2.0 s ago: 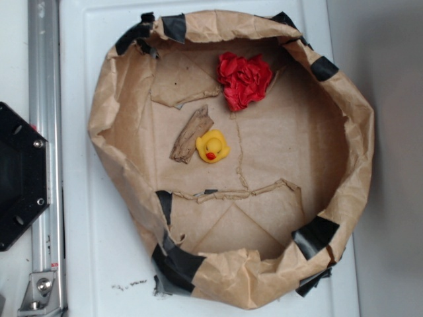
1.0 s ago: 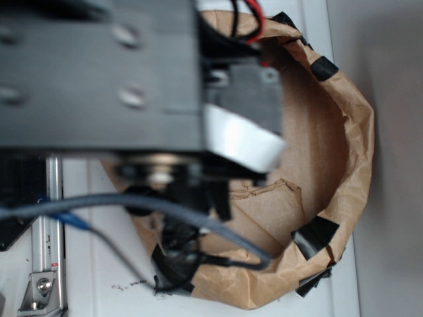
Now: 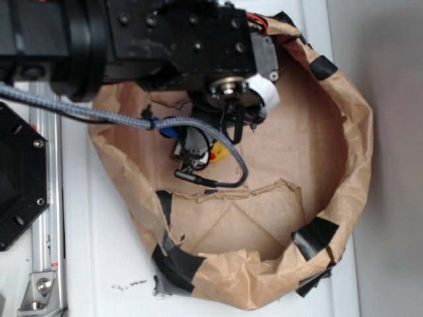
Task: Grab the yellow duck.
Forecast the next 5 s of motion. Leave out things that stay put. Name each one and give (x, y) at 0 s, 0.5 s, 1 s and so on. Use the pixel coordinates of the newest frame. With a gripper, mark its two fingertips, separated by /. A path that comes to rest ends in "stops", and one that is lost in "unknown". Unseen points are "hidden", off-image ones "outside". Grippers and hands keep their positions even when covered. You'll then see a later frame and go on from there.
yellow rubber duck: (213, 146) (213, 146) (213, 146) (213, 146) (213, 146) (213, 146) (215, 147) (227, 146) (231, 145) (233, 145) (237, 143)
red crumpled paper: hidden hidden hidden hidden (247, 79) (248, 77) (252, 82) (257, 91) (264, 96) (272, 96) (285, 96)
brown wood piece: (192, 134) (192, 134) (192, 134) (192, 134) (192, 134) (190, 134) (185, 135) (174, 131) (169, 130) stops
black robot gripper: (194, 155)/(213, 89) (194, 155)/(213, 89) (193, 154)/(213, 90) (193, 154)/(213, 91) (194, 153)/(214, 92) (199, 151)/(217, 90) (188, 157)/(211, 98) (196, 173)/(218, 111) (199, 174)/(223, 114) (204, 176)/(226, 114) (210, 176)/(231, 114)

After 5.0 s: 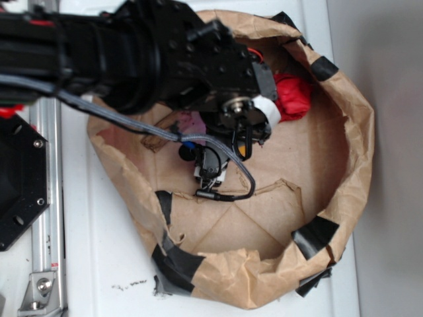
yellow rubber duck: (237, 143) (251, 143) (272, 145) (289, 147) hidden hidden hidden hidden (282, 135) (276, 128) (249, 115)
red crumpled paper: (285, 96) (286, 98) (286, 98) (288, 97) (295, 92) (301, 89) hidden hidden hidden hidden (298, 94)
black robot gripper: (210, 176)/(231, 114) (215, 173)/(236, 112) (218, 177)/(239, 113) (224, 181)/(244, 115) (244, 186)/(262, 119) (262, 190)/(277, 121) (270, 188)/(284, 120) (281, 179)/(290, 121) (284, 149)/(288, 123) (275, 141)/(281, 115) (247, 131)/(254, 100)

